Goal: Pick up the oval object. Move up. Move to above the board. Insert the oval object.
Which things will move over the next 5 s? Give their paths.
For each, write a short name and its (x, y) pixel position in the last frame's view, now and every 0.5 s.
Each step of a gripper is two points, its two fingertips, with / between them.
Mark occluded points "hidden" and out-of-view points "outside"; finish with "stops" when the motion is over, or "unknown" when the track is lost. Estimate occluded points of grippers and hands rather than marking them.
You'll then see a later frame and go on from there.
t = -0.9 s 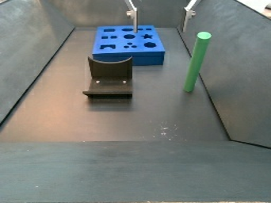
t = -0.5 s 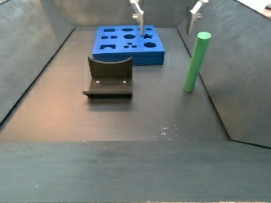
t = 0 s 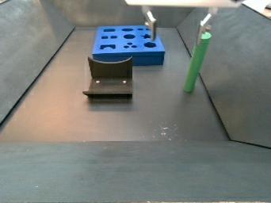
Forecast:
green oval peg: (196, 62) (196, 62) (196, 62) (195, 62) (196, 61) (197, 59) (198, 56) (205, 34) (214, 11) hidden hidden
gripper: (157, 40)/(195, 44) (175, 41)/(210, 46) (182, 43)/(216, 48) (188, 45)/(209, 49) (191, 44)/(206, 47) (192, 43)/(208, 46) (193, 38)/(209, 41) (199, 17)/(216, 19) outside outside outside

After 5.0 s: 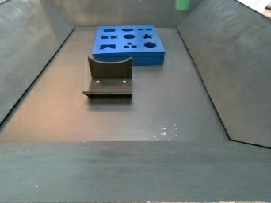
green oval peg: hidden hidden hidden hidden hidden hidden hidden hidden (124, 1) (127, 4) (128, 9)

